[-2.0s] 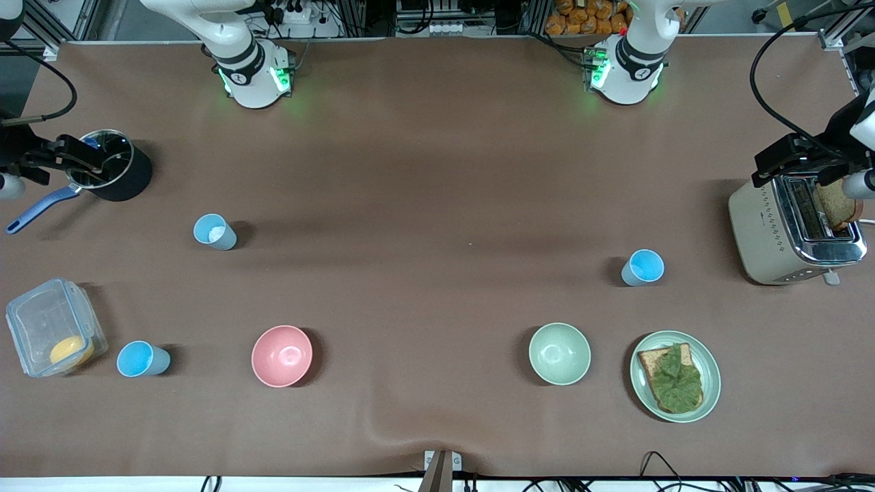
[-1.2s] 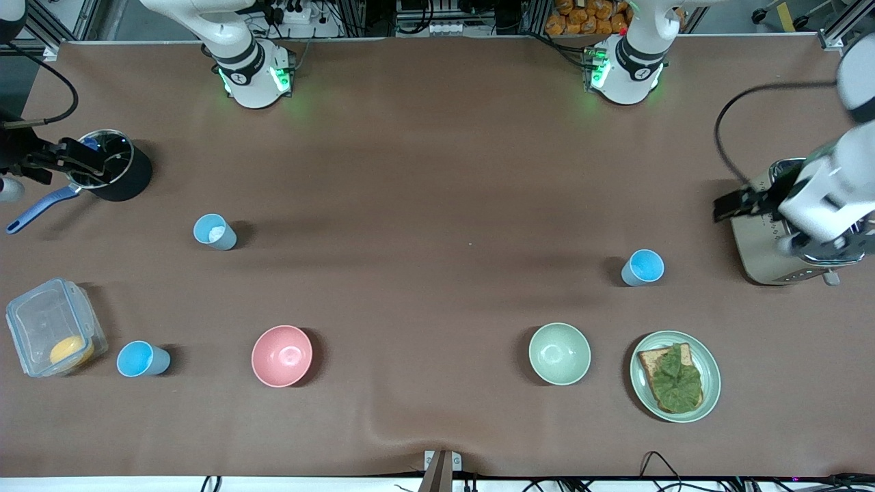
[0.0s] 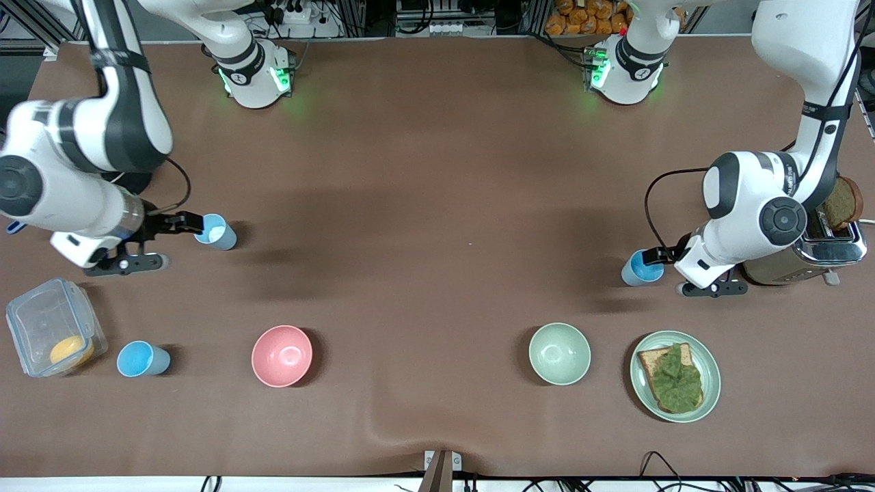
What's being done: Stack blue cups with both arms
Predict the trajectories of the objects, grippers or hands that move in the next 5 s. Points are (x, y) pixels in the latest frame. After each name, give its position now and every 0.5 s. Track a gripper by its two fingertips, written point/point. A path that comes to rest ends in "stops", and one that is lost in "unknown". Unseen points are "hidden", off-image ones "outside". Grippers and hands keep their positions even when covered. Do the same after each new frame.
pale blue cup: (215, 231) (215, 231) (215, 231) (215, 231) (215, 231) (283, 234) hidden hidden (396, 238) stops
bright blue cup: (643, 268) (643, 268) (634, 269) (639, 272) (652, 256) (604, 242) (557, 228) (543, 225) (539, 227) (538, 227) (527, 227)
robot's left gripper: (648, 263)/(686, 261) (647, 264)/(673, 263) (647, 271)/(650, 271) (653, 273)/(654, 273) (669, 257)/(670, 257) (624, 244)/(625, 244) (571, 228)/(573, 228) (557, 225)/(558, 225) (556, 228)/(557, 228) (556, 229)/(557, 229) (536, 225)/(537, 225)
robot's right gripper: (153, 235)/(198, 230) (190, 232)/(229, 227) (202, 224)/(238, 219) (219, 224)/(233, 223) (222, 224)/(223, 224) (282, 228)/(283, 228) (378, 227)/(380, 228) (405, 234)/(407, 235) (379, 230)/(404, 237) (283, 228)/(326, 238) (246, 222)/(291, 231)

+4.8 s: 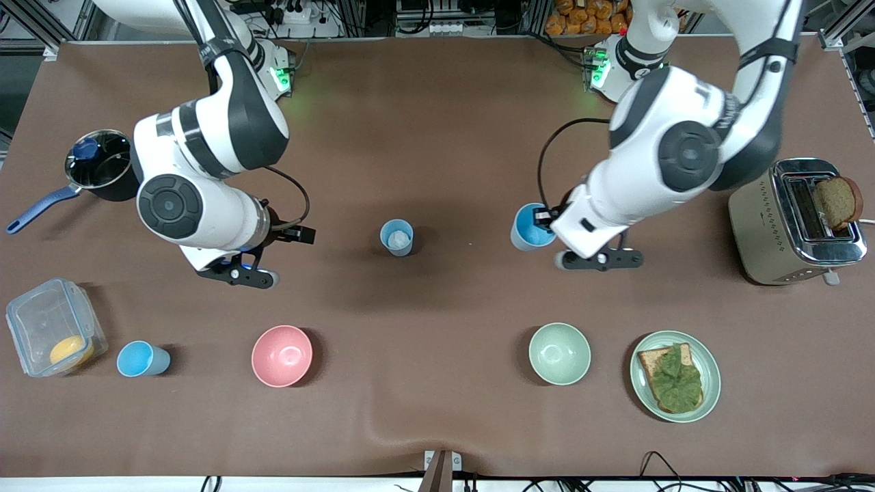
bright blue cup: (533, 227) (518, 227) (493, 227) (441, 229) (401, 211) (396, 228) stops
robot's left gripper: (550, 229)/(551, 229) (533, 226)/(535, 226) (514, 227)/(515, 227) (455, 228)/(457, 228) (415, 210)/(416, 210) (416, 217)/(417, 217) (412, 220)/(413, 220) (408, 223)/(409, 223) (406, 238)/(435, 234) (528, 265)/(575, 260) (604, 247)/(653, 237)
robot's right gripper: (261, 227)/(305, 236) (174, 207)/(221, 213) (86, 180)/(137, 184) (46, 158)/(103, 159) (34, 175)/(92, 179) (35, 179)/(93, 182) (31, 185)/(90, 188) (36, 188)/(94, 191) stops

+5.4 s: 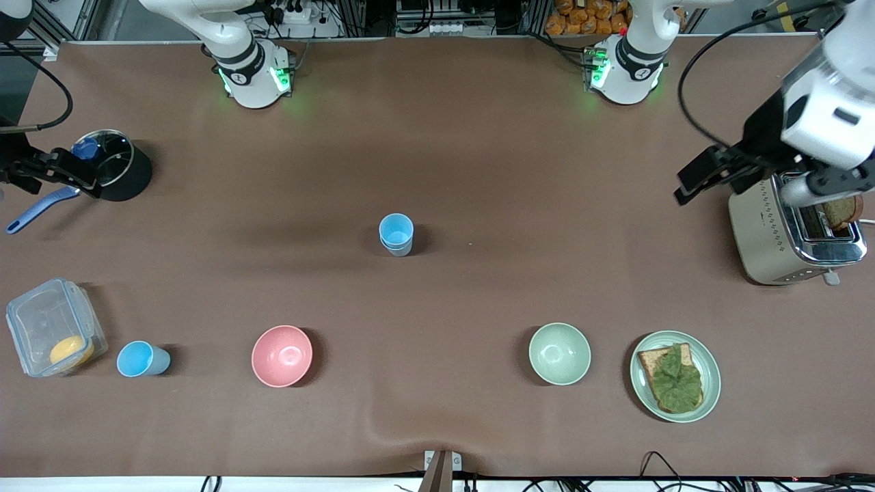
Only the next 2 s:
robot's left gripper: (681, 200)/(732, 190) (719, 192)/(773, 185) (726, 178)/(782, 170) (742, 179)/(798, 170) (744, 171)/(801, 162)

